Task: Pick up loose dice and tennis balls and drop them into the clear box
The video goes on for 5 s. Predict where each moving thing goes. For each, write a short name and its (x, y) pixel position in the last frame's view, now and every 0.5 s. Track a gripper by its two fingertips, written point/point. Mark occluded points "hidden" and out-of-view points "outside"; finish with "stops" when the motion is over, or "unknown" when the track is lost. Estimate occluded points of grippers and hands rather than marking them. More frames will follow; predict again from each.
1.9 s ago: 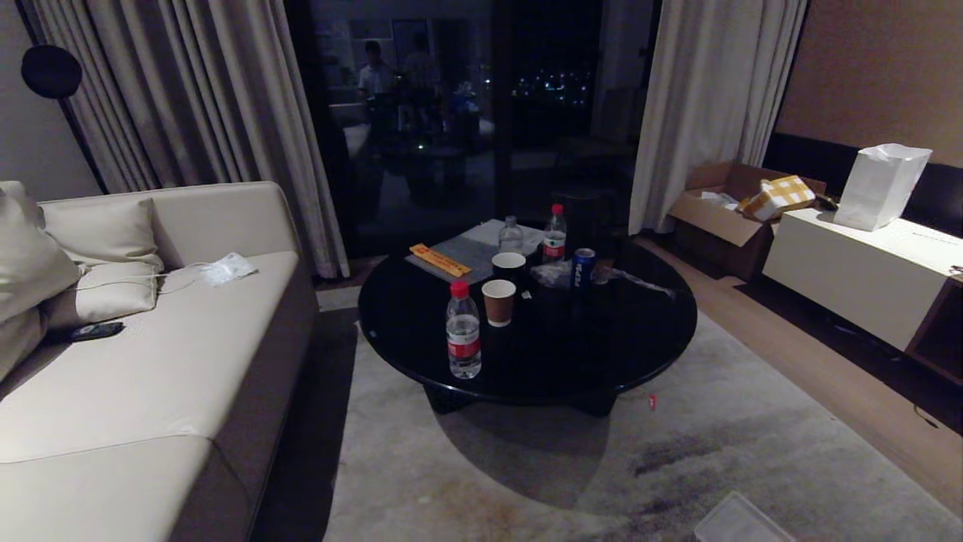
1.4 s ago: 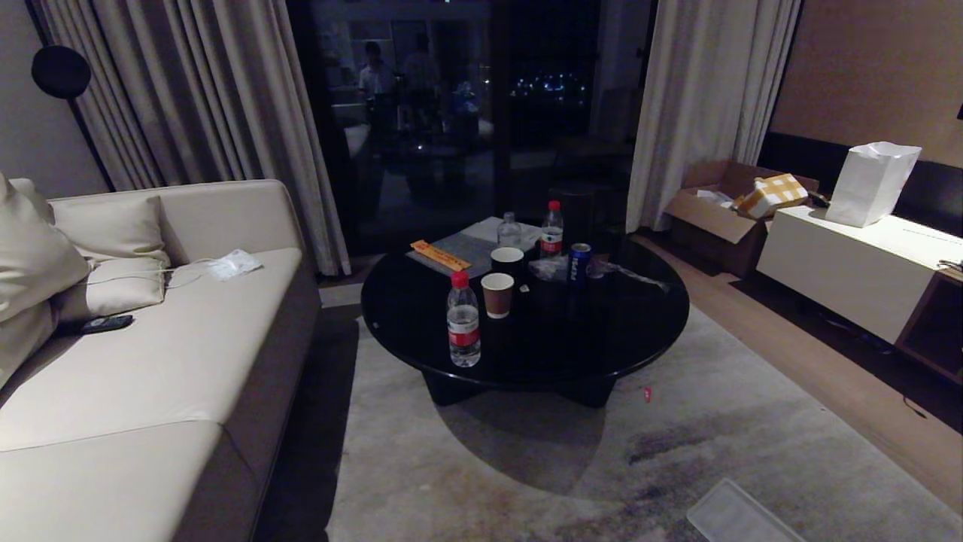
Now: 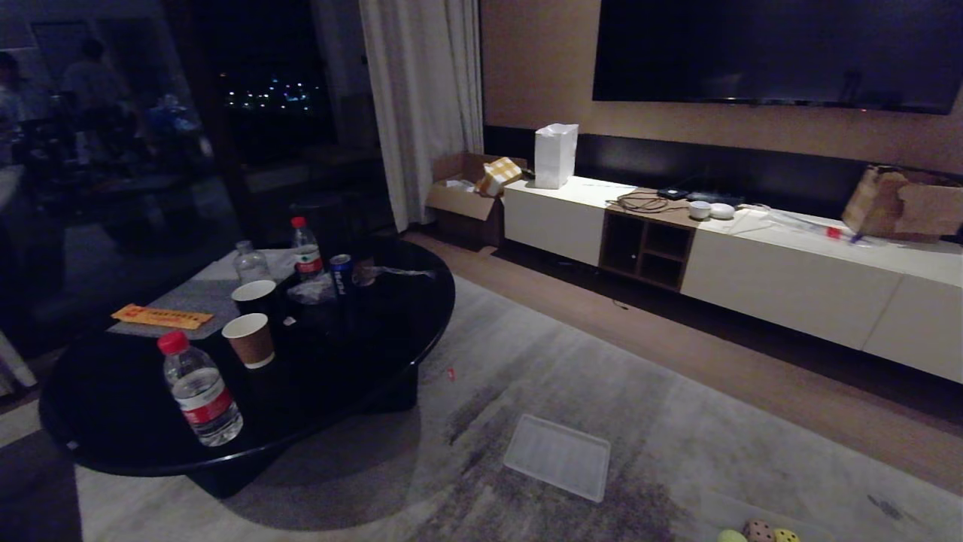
yellow tennis ball: (733, 539) (649, 503) (610, 482) (612, 470) (613, 447) (615, 425) (618, 404) (622, 383) (626, 363) (633, 345) (641, 326)
yellow tennis ball: hidden (688, 521) (645, 495) (649, 483) (650, 461) (652, 439) (656, 419) (661, 399) (666, 379) (673, 361) (683, 344)

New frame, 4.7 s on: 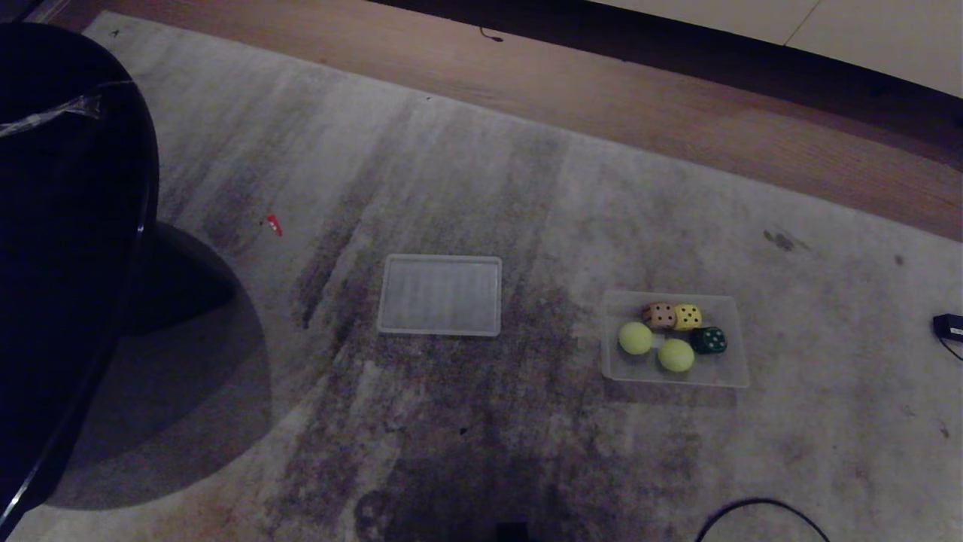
red die: hidden hidden hidden hidden hidden hidden hidden (838, 334) (770, 279) (709, 271) (708, 274)
yellow tennis ball: (635, 339) (643, 319) (657, 301) (671, 284) (681, 273) (683, 271) (683, 271) (683, 271) (679, 271) (665, 271) (666, 270)
yellow tennis ball: (676, 355) (687, 338) (702, 321) (718, 305) (730, 294) (733, 292) (733, 292) (733, 292) (734, 294) stops
robot's right gripper: outside outside outside outside outside outside (904, 405)/(952, 413) (803, 315)/(841, 328) (758, 259)/(787, 275) (730, 238)/(768, 263) (744, 270)/(786, 297)

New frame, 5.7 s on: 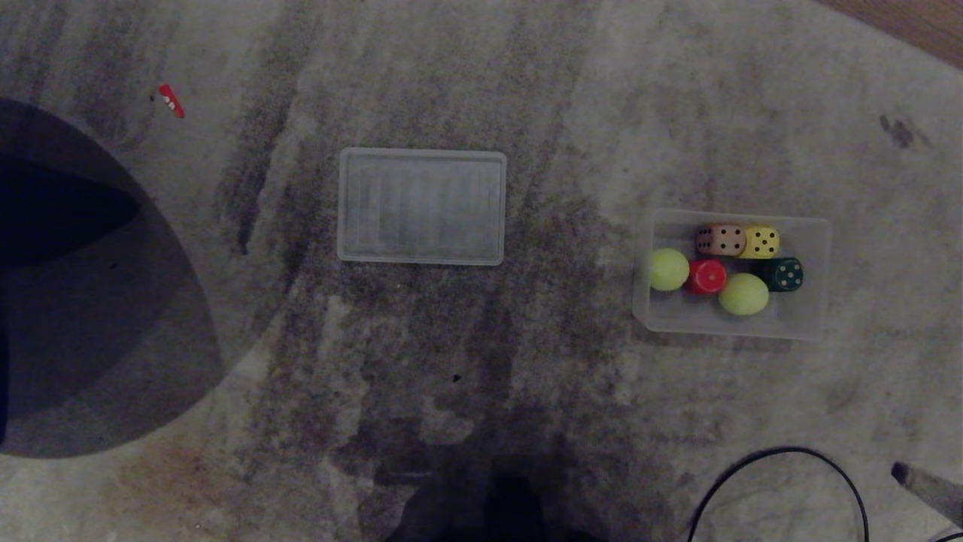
red die: (707, 277) (707, 277) (707, 277) (707, 277) (699, 284) (687, 294) (673, 310) (661, 328) (651, 347) (644, 366) (638, 385)
yellow tennis ball: (667, 269) (667, 269) (667, 269) (667, 269) (660, 276) (651, 287) (638, 304) (628, 323) (621, 342) (614, 360) (609, 380)
yellow tennis ball: (743, 294) (743, 294) (743, 294) (743, 294) (735, 300) (722, 310) (707, 325) (692, 343) (682, 360) (674, 378) (667, 397)
robot's right gripper: (900, 463)/(901, 464) outside outside stops

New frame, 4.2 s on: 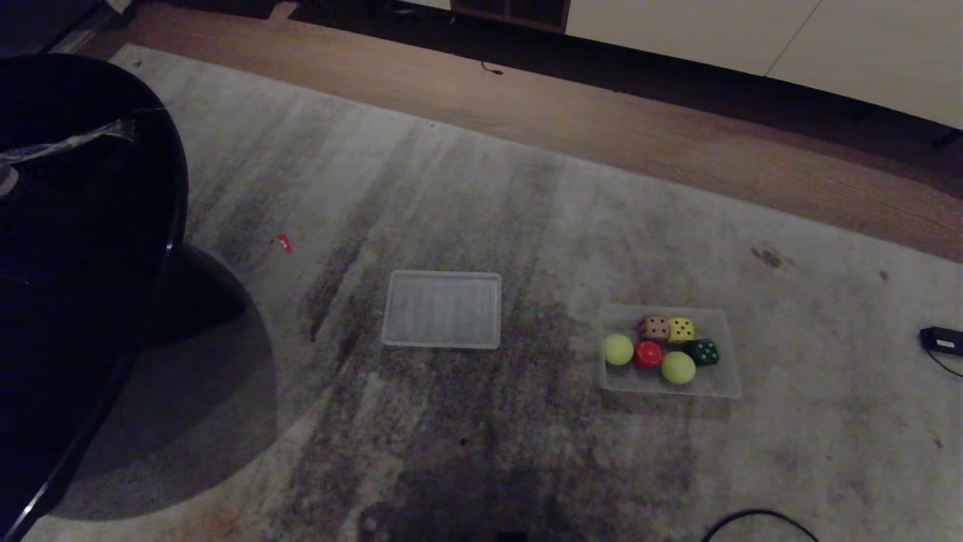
red die: (647, 355) (641, 374) (636, 393) (633, 414) (630, 435) (629, 452) (630, 453) (691, 484) (758, 527) hidden hidden
yellow tennis ball: (618, 349) (611, 368) (607, 389) (604, 410) (602, 431) (602, 447) (603, 448) (661, 474) (727, 509) hidden hidden
yellow tennis ball: (679, 367) (670, 386) (664, 404) (661, 425) (658, 446) (656, 464) (657, 465) (721, 502) (788, 540) hidden hidden

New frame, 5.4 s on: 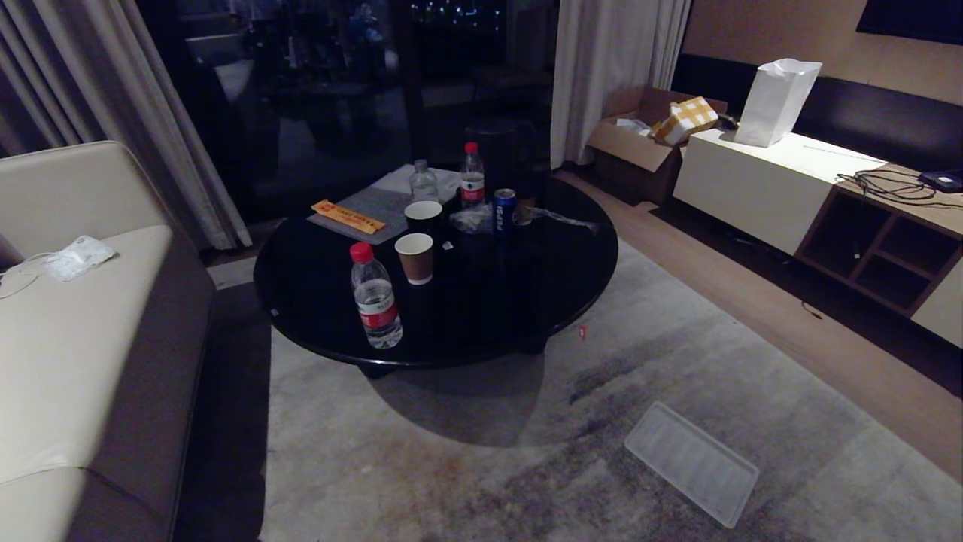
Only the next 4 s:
red die: hidden hidden (754, 521) hidden hidden hidden (776, 539) (778, 530) (779, 512)
yellow tennis ball: hidden (788, 540) (730, 509) (730, 518) (739, 535) (743, 537) (743, 530) (746, 511) (749, 493)
yellow tennis ball: hidden hidden (785, 539) hidden hidden hidden hidden (808, 540) (811, 534)

